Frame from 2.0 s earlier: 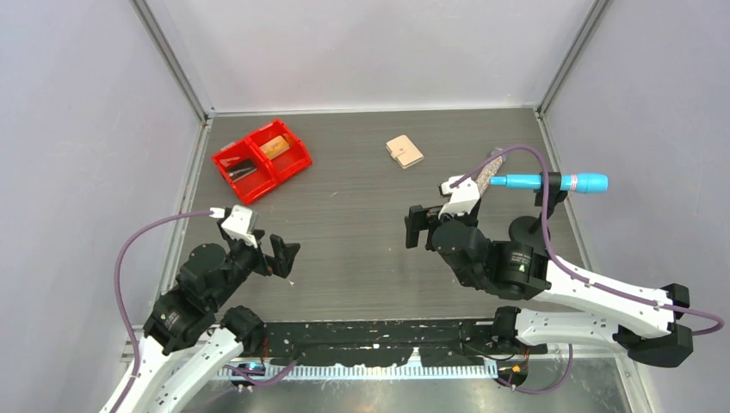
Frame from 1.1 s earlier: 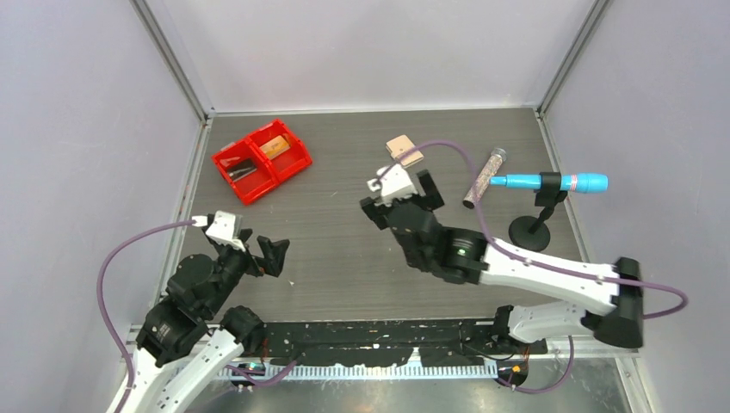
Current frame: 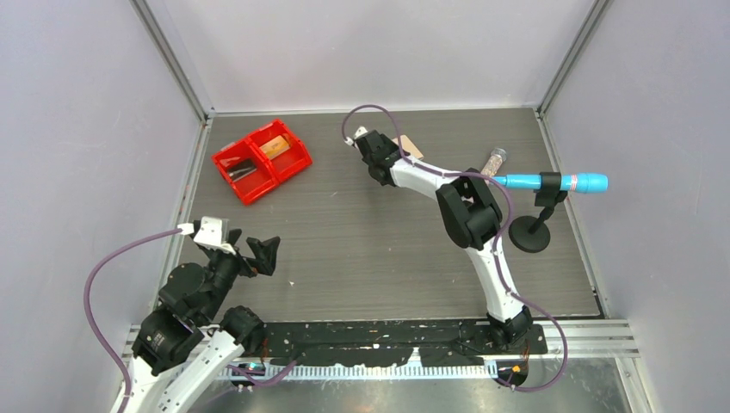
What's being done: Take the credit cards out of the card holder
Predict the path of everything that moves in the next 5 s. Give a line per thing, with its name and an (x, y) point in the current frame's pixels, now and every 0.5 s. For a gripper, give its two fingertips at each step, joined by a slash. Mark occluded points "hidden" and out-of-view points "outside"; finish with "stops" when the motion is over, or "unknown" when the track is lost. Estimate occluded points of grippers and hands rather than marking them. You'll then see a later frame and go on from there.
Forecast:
beige card holder: (404, 151) (404, 151) (406, 151) hidden hidden (374, 270) (375, 270) (373, 272) (367, 280) (361, 286) (362, 285)
robot's left gripper: (242, 229)/(279, 235) (242, 228)/(279, 235) (243, 228)/(280, 236) (242, 228)/(279, 235) (238, 228)/(276, 233) (237, 235)/(274, 235) (296, 261)/(323, 261) (327, 276)/(348, 274) (349, 279)/(366, 281) (350, 275)/(365, 277) (349, 284)/(365, 286)
robot's right gripper: (394, 165)/(403, 153) (400, 165)/(405, 158) (405, 167)/(405, 166) (391, 194)/(391, 194) (376, 263)/(376, 262) (375, 278)/(383, 272) (384, 261)/(399, 254) (377, 267)/(387, 263) (375, 278)/(376, 278) stops

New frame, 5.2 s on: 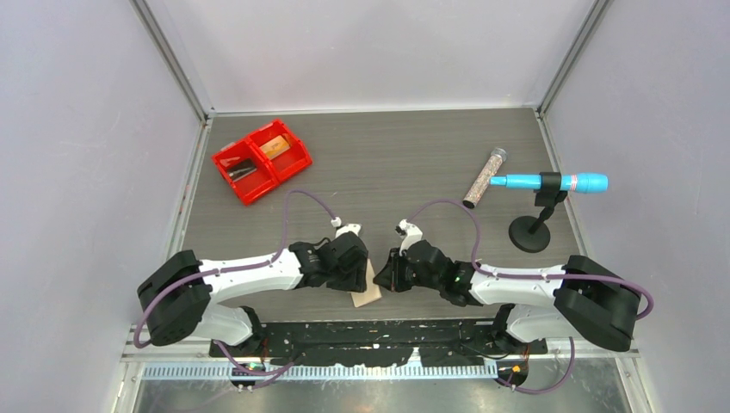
robot's left gripper: (349, 284)/(365, 286) (353, 283)/(360, 284) (353, 280)/(354, 280) (352, 279)/(352, 280) (357, 277)/(357, 277) (356, 277)/(357, 277) (356, 277)/(357, 277) (351, 278)/(351, 278) (345, 281)/(345, 281) stops
robot's right gripper: (375, 280)/(376, 280) (376, 281)/(377, 281) (383, 280)/(384, 280) (383, 275)/(406, 269) (366, 290)/(392, 278) (364, 293)/(391, 281) (365, 295)/(393, 283) (371, 285)/(398, 274) (392, 276)/(418, 269) (401, 275)/(422, 270) (378, 274)/(390, 269)

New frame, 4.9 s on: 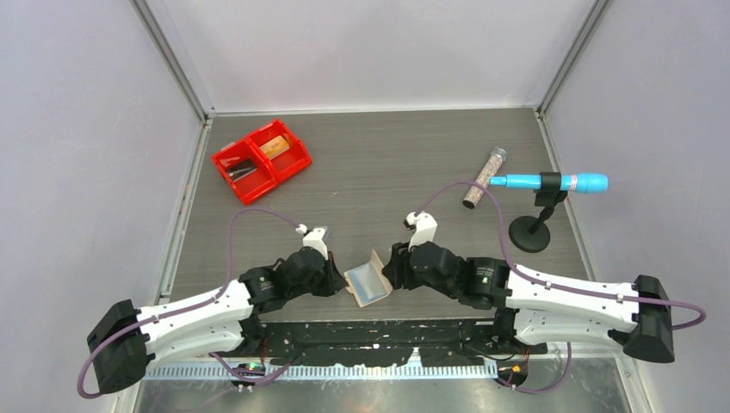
robot's right gripper: (383, 271)/(397, 266) (357, 291)/(374, 283) (361, 291)/(384, 279) (367, 283)/(387, 274) (370, 281)/(391, 271) (377, 275)/(396, 267) (385, 272)/(404, 265) (361, 275)/(375, 267) (353, 288)/(375, 274) stops

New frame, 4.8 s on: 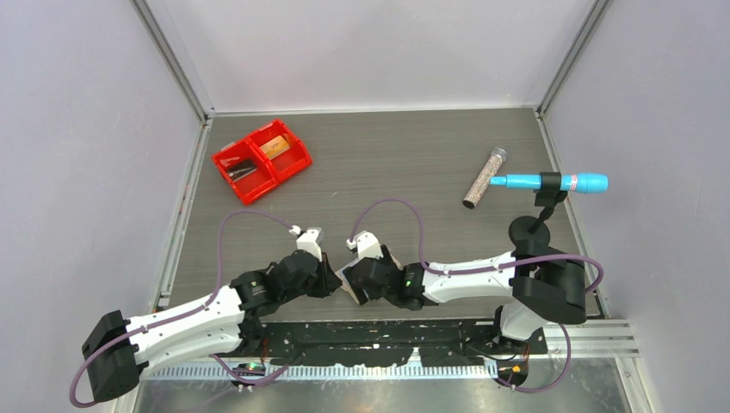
robot's right gripper: (357, 287)/(378, 273) (355, 288)/(378, 273) (358, 286)/(379, 272) (366, 278)/(387, 267) (375, 270)/(390, 263) (384, 264)/(388, 262) (395, 274)/(395, 273) (395, 275)/(403, 273) (380, 269)/(392, 263) (364, 281)/(385, 271) (360, 290)/(383, 277)

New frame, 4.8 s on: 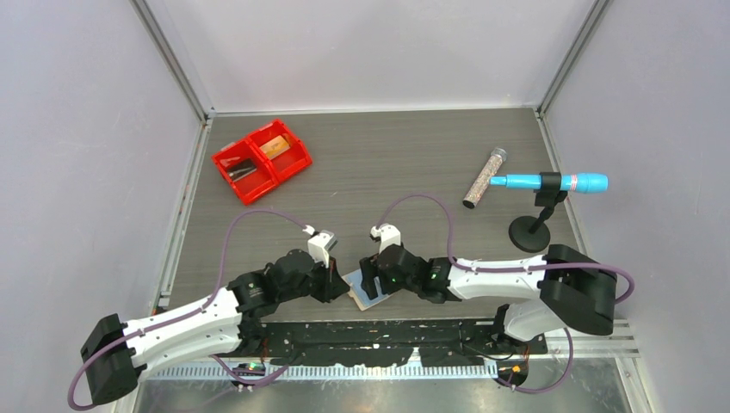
robot's left gripper: (348, 286)/(349, 286) (347, 287)/(348, 288) (347, 287)/(347, 288) (347, 287)/(347, 287) (346, 287)/(347, 287) (345, 286)/(345, 286) (339, 284)/(340, 285) (332, 283)/(332, 283) (324, 269)/(333, 271) (347, 274)/(356, 275) (358, 276)/(367, 276)
robot's right gripper: (362, 286)/(385, 274) (358, 294)/(381, 281) (362, 291)/(382, 281) (365, 289)/(388, 278) (367, 287)/(389, 277) (372, 283)/(393, 273) (378, 281)/(397, 272) (383, 281)/(401, 273) (386, 276)/(396, 272) (381, 272)/(388, 270) (383, 278)/(389, 277)

